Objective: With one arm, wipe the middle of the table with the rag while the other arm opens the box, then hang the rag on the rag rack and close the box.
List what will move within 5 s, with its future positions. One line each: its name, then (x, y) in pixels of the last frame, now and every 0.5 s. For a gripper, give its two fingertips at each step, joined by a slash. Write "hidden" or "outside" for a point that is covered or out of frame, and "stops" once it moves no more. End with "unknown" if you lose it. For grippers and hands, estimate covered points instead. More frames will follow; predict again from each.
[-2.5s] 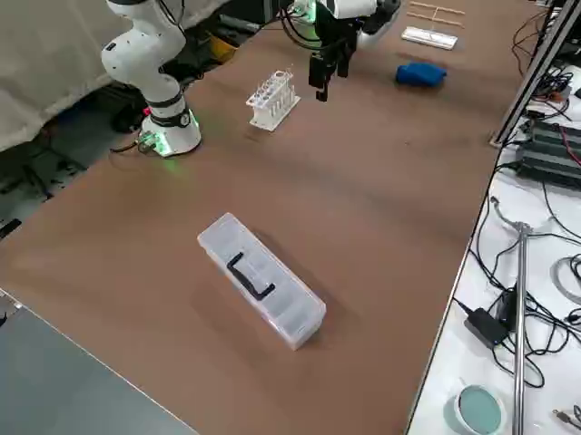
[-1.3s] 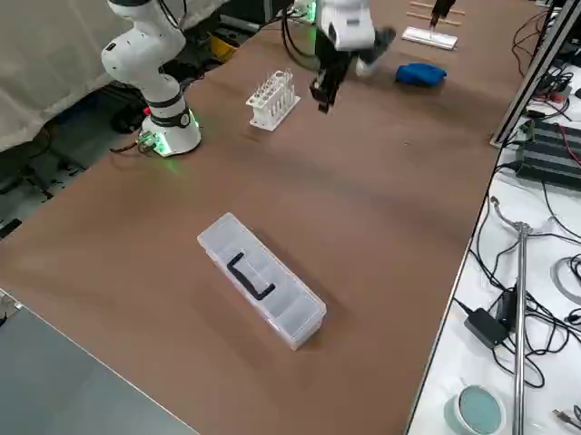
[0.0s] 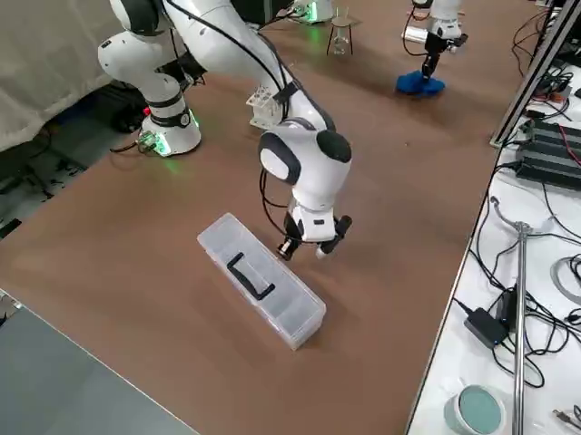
blue rag: (419, 83) (423, 90) (428, 97) (413, 113) (399, 109) (409, 82) (426, 50) (438, 23) (445, 4) (448, 6) (450, 8)
clear plastic box with black handle: (261, 280) (261, 280) (260, 279) (245, 289) (242, 296) stops
robot's left gripper: (425, 82)/(426, 81) (430, 76)/(430, 76) (434, 84)/(434, 84) (419, 103)/(419, 103) (401, 102)/(401, 102) (407, 83)/(408, 82) (425, 56)/(426, 55) outside outside outside outside
robot's right gripper: (286, 258)/(286, 258) (279, 258)/(280, 258) (274, 260)/(274, 260) (214, 290)/(215, 290) (207, 309)/(207, 309) (237, 275)/(240, 269) (309, 197)/(325, 170) (343, 128)/(360, 104) (329, 106)/(347, 85) (323, 104)/(341, 83) (323, 105)/(341, 84)

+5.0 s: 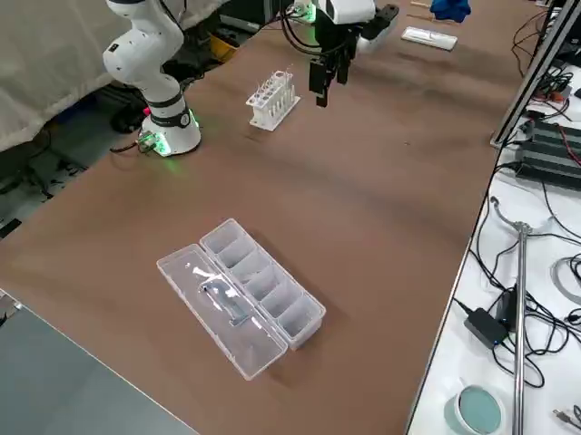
clear plastic box with black handle: (241, 297) (241, 297) (241, 297) (241, 297) (241, 297) (244, 295) (251, 289) (257, 283) (261, 280) stops
robot's left gripper: outside (452, 6)/(454, 1) (451, 6)/outside outside outside outside outside stops
robot's right gripper: (323, 105)/(341, 84) (283, 136)/(301, 119) (185, 205)/(185, 204) (134, 270)/(134, 270) (147, 298)/(147, 298) (184, 304)/(184, 303) (219, 282)/(219, 282) (272, 268)/(272, 267) (276, 269)/(276, 269) (309, 205)/(310, 204) (337, 132)/(345, 116)

